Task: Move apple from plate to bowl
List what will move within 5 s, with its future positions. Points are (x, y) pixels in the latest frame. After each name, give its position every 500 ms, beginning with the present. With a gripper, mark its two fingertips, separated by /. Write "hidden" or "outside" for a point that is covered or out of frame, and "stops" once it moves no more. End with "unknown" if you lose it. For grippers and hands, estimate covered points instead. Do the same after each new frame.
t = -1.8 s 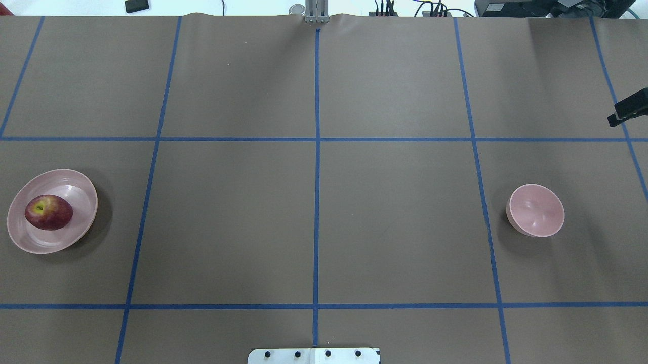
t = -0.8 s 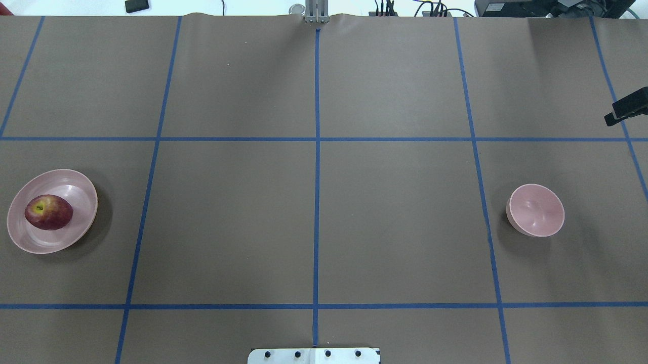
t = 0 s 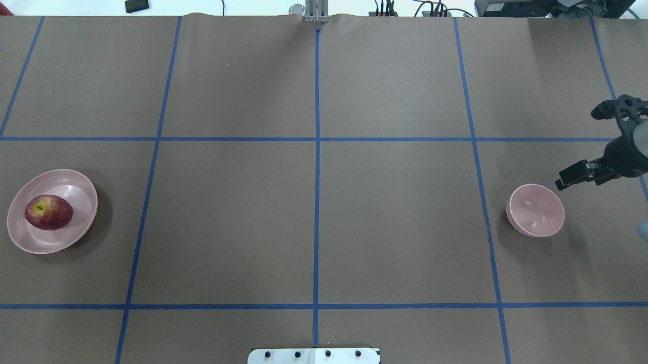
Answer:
small pink bowl: (536, 210) (536, 210) (536, 210) (538, 211) (535, 207) (469, 162) (378, 113) (347, 122) (316, 130) (313, 135) (316, 140)
robot's right gripper: (560, 185)/(595, 180) (558, 201)/(588, 197) (547, 214)/(579, 208) (547, 216)/(572, 211) (552, 209)/(553, 209) (475, 154)/(477, 154) (388, 119)/(389, 120) (347, 131)/(349, 132) (336, 142)/(338, 143) (333, 149)/(335, 150) (333, 150)/(340, 153)

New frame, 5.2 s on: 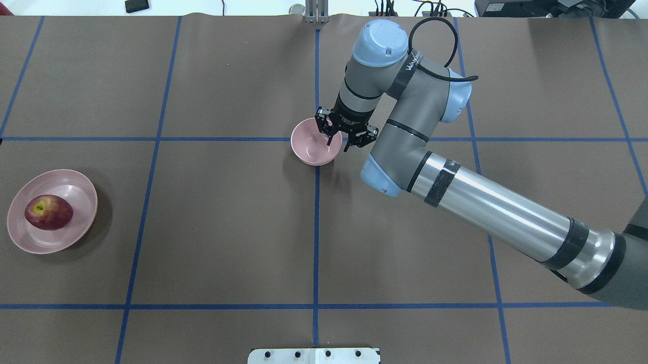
red apple: (49, 212) (49, 212) (49, 212) (49, 212) (50, 212) (68, 205) (132, 175) (236, 143) (305, 123) (318, 133) (314, 142)
robot's left gripper: outside/(1, 147) outside/(26, 176) (18, 200)/(55, 201) (31, 209)/(66, 210) (38, 213)/(71, 214) (56, 207)/(85, 208) (118, 175)/(148, 172) (223, 142)/(256, 137) (296, 121)/(328, 114) (303, 134)/(334, 129) (299, 136)/(336, 130)
robot's right gripper: (334, 143)/(348, 148) (425, 107)/(460, 123) (521, 115)/(555, 126) (535, 119)/(570, 129) stops

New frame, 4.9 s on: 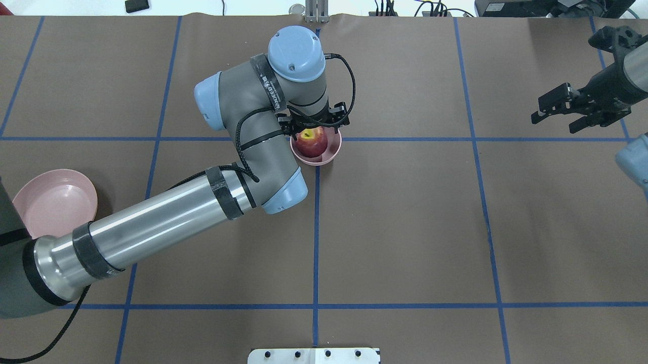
robot's left gripper: (300, 136)/(334, 131) (292, 135)/(330, 128) (179, 143)/(219, 143) (14, 138)/(52, 151) outside outside stops
robot's right gripper: (534, 121)/(569, 129) (534, 122)/(570, 130) (539, 125)/(574, 131) (570, 129)/(605, 129) (586, 122)/(622, 120) (586, 119)/(622, 117) (587, 124)/(623, 120) (584, 126)/(621, 122) (581, 126)/(617, 122) (581, 130)/(618, 126) (584, 121)/(622, 114)

